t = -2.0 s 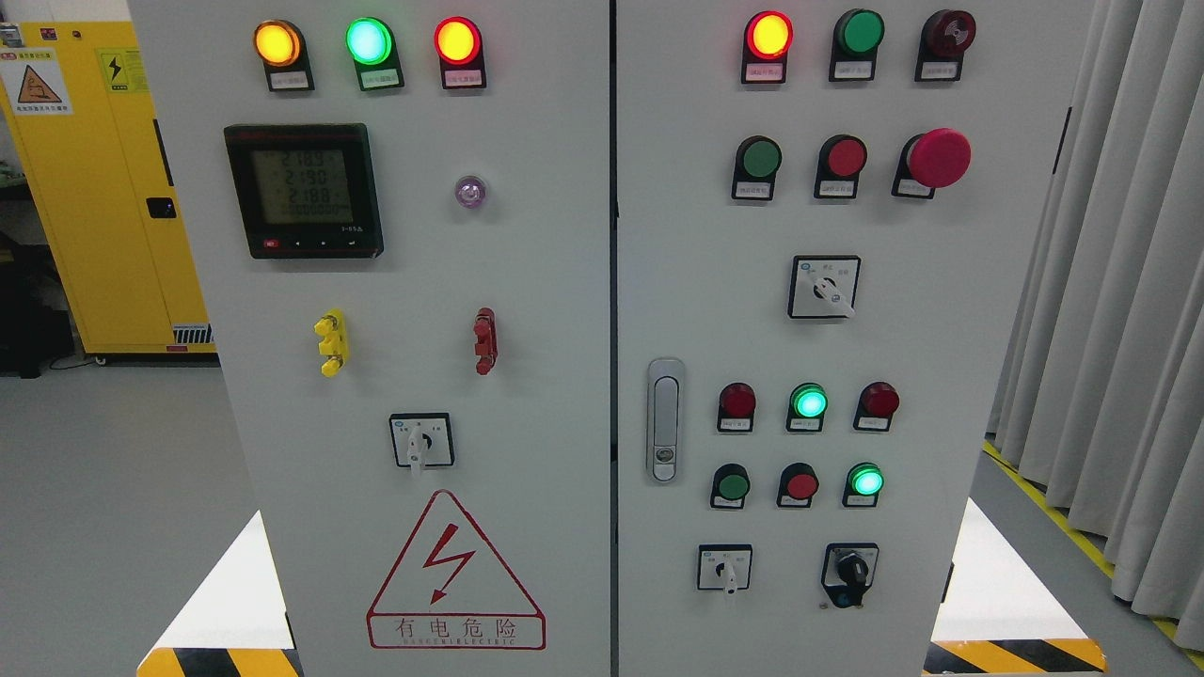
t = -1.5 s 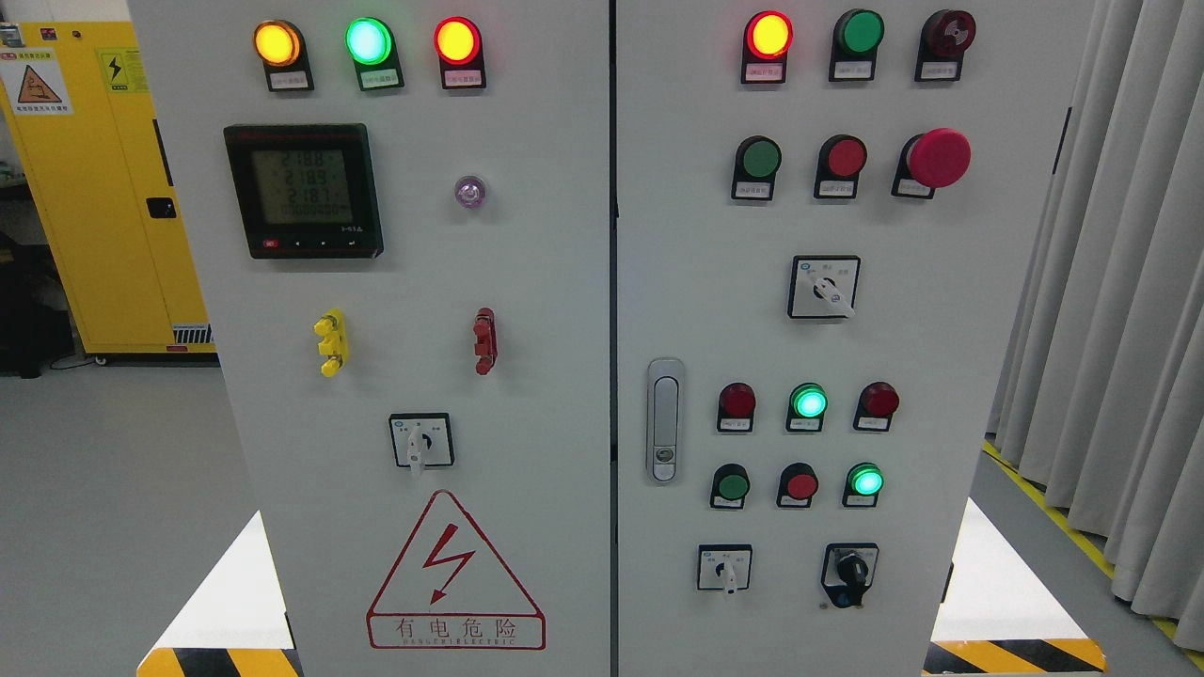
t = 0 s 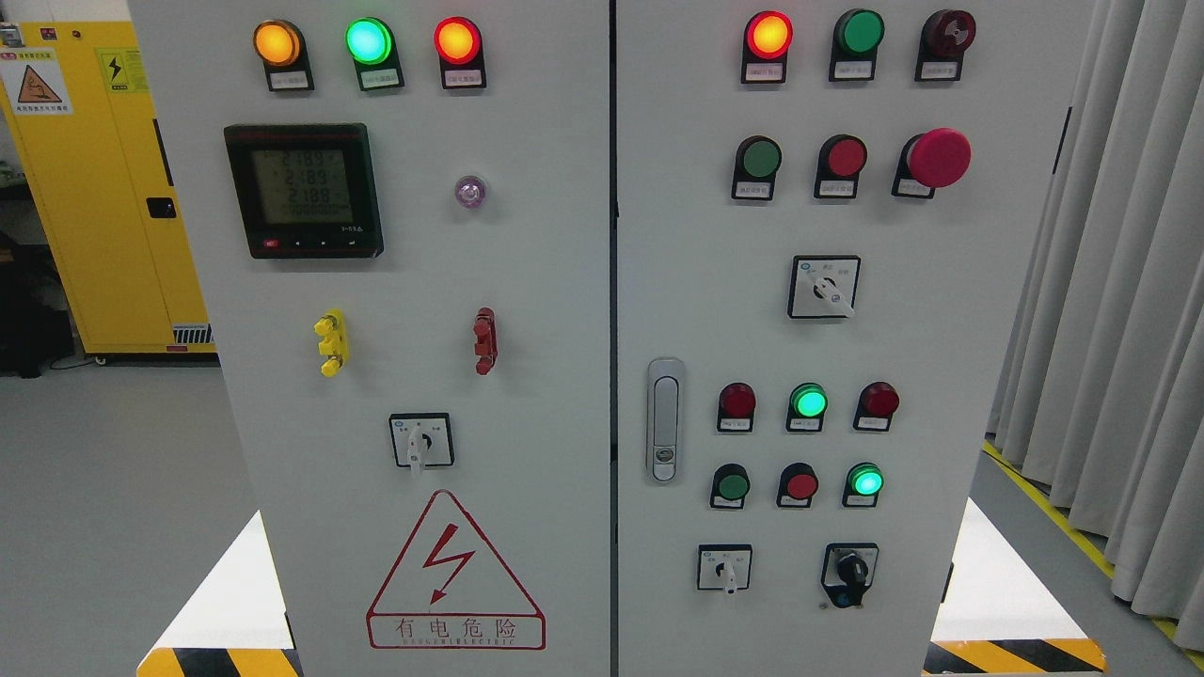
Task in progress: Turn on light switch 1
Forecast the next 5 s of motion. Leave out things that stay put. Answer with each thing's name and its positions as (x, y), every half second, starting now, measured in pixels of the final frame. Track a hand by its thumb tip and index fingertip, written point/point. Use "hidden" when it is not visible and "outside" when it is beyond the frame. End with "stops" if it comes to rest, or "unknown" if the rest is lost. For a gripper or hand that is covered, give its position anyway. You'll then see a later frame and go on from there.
grey robot hand: outside outside outside outside (419, 632)/(397, 639) (427, 572)/(403, 585) (425, 536)/(403, 552) (423, 509)/(400, 527) (420, 484)/(398, 503) (423, 473)/(400, 490) (427, 464)/(402, 480)

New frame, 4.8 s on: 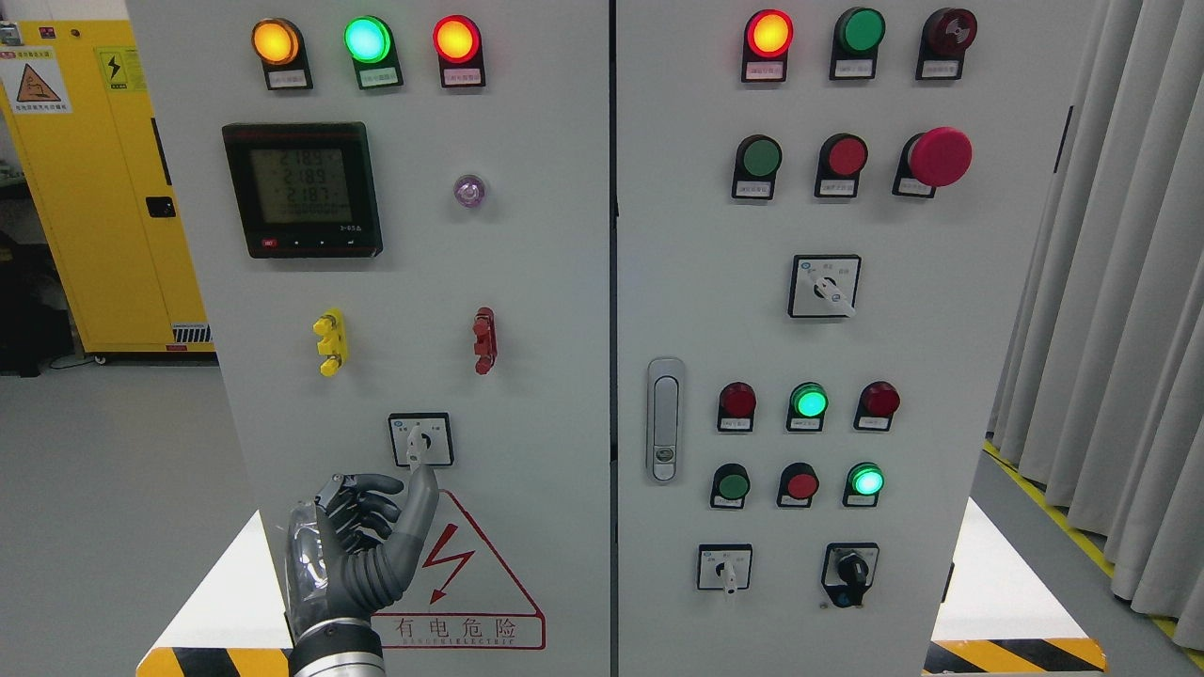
grey robot hand: (425, 468)/(401, 485) (429, 457)/(405, 473) (433, 452)/(408, 467) (435, 449)/(408, 464) (433, 446)/(407, 462) (430, 444)/(406, 460) stops

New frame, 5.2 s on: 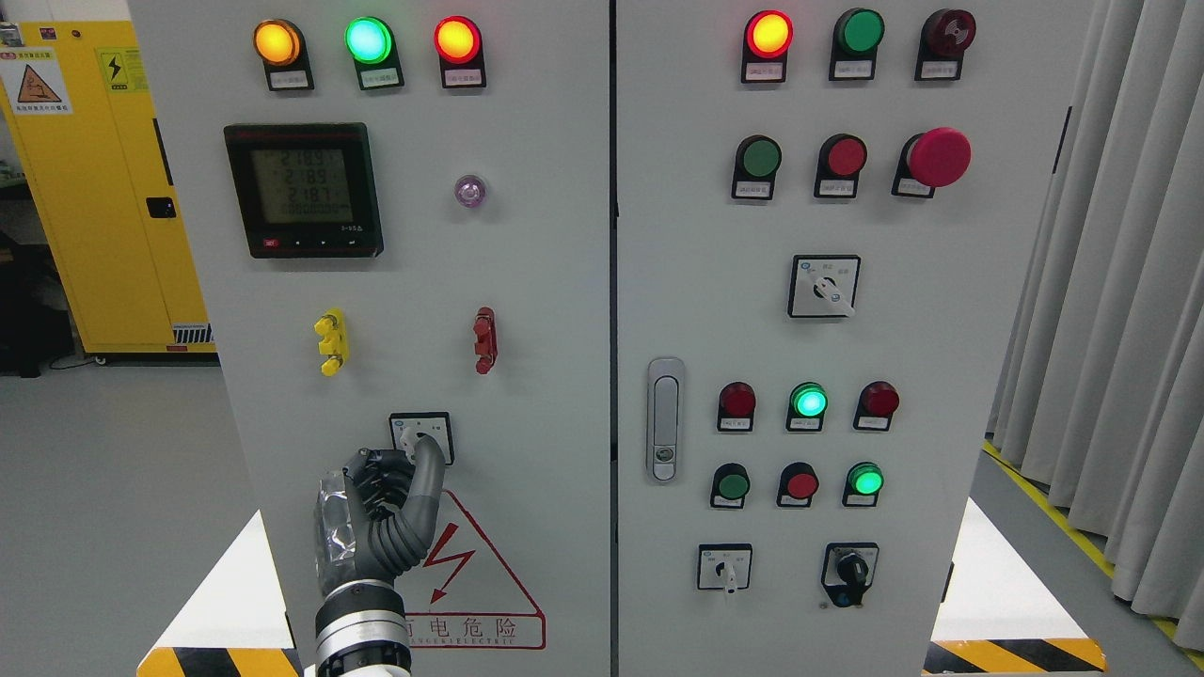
grey robot hand: (425, 438)/(404, 455) (423, 438)/(403, 455) (419, 436)/(402, 457) (422, 434)/(401, 455) (432, 436)/(403, 458) (436, 449)/(414, 474) (431, 494)/(413, 518) (423, 583)/(404, 598) outside outside outside

